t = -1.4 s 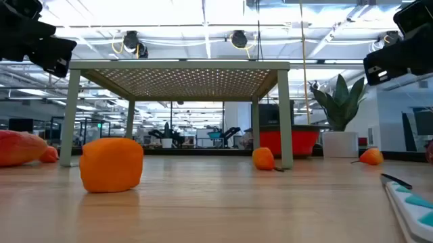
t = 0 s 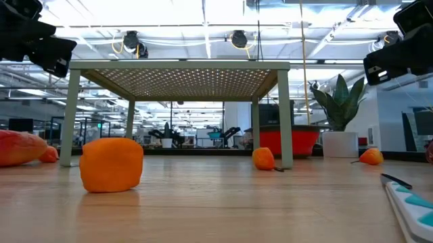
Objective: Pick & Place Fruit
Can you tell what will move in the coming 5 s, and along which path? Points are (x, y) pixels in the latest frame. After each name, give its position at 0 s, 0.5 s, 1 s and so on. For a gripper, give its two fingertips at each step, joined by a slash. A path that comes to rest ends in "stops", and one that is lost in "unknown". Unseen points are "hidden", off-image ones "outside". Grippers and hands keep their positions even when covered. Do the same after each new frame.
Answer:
robot's left gripper: (72, 42)/(51, 29) (72, 42)/(51, 29) (72, 42)/(51, 29) (75, 42)/(54, 32) outside outside outside (10, 49)/(16, 34) outside outside/(8, 45) outside/(10, 66)
robot's right gripper: (373, 58)/(373, 58) (373, 58)/(373, 58) (373, 58)/(373, 58) (372, 52)/(371, 52) (370, 44)/(370, 44) stops

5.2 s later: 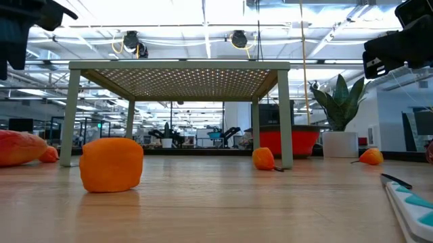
robot's left gripper: outside/(16, 73) outside/(11, 98) outside outside outside outside outside/(14, 144) outside outside outside/(12, 99) outside
robot's right gripper: (370, 42)/(370, 42) (370, 41)/(370, 42) (370, 41)/(370, 42) (370, 41)/(370, 42) (370, 41)/(370, 42) (370, 41)/(370, 42) (370, 41)/(370, 42) (370, 41)/(370, 42) (370, 41)/(369, 41) (351, 4)/(351, 5) (336, 2)/(336, 2)

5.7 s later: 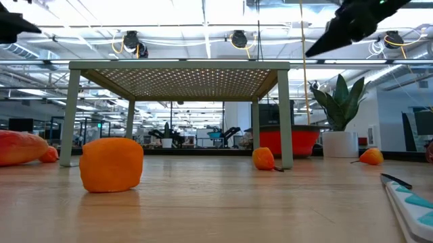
red collapsible colander: (287, 140) (287, 140) (287, 140) (287, 140) (288, 140) (289, 138) (287, 121) (275, 70) (260, 21) (255, 3) (256, 0)
robot's left gripper: (36, 29)/outside (48, 14)/outside (48, 14)/outside (48, 14)/outside (48, 14)/outside (48, 13)/outside (55, 6)/outside (78, 13)/outside (91, 10)/outside (92, 1)/outside outside
robot's right gripper: (308, 52)/(308, 52) (302, 89)/(302, 89) (296, 94)/(294, 92) (297, 117)/(295, 109) (300, 132)/(296, 125) (300, 134)/(300, 132) (299, 119)/(299, 119) (281, 59)/(281, 58) outside outside outside

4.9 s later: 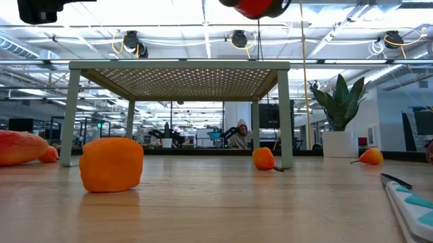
red collapsible colander: (255, 0) (257, 0) (245, 0) (233, 1) (229, 5) (226, 7) (225, 8) (224, 9) (223, 9) (223, 8) (220, 5)
robot's right gripper: outside outside outside outside (239, 14)/(239, 13) (240, 13)/(240, 12) (244, 16)/(244, 15) (243, 13)/(243, 12) (241, 23)/(240, 22) (236, 16)/(236, 15) (234, 12)/(234, 11)

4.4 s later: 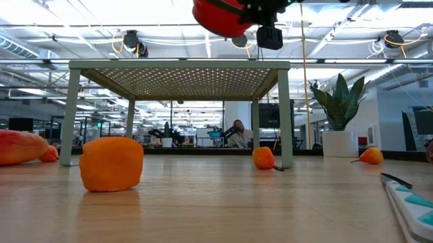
red collapsible colander: (224, 8) (221, 5) (217, 3) (218, 0) (223, 0) (223, 0) (215, 0) (206, 0) (200, 0) stops
robot's right gripper: (239, 17)/(239, 16) (235, 14)/(235, 13) (233, 11)/(233, 9) (234, 7)/(234, 6) (231, 4)/outside outside outside outside outside outside outside

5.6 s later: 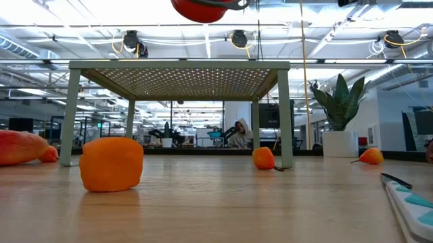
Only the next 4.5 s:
red collapsible colander: (204, 0) (214, 0) (236, 1) (225, 10) (206, 21) (196, 27) (178, 31) (161, 28) (153, 23) (147, 27)
robot's left gripper: outside outside (218, 15)/(218, 15) (196, 19)/(196, 19) (167, 33)/(167, 33) (159, 36)/(159, 36) (141, 39)/(141, 39) (126, 33)/(126, 33) (124, 41)/(124, 41) (125, 49)/(125, 49)
robot's right gripper: outside outside outside outside outside (354, 13)/(354, 13) (359, 25)/(359, 25) stops

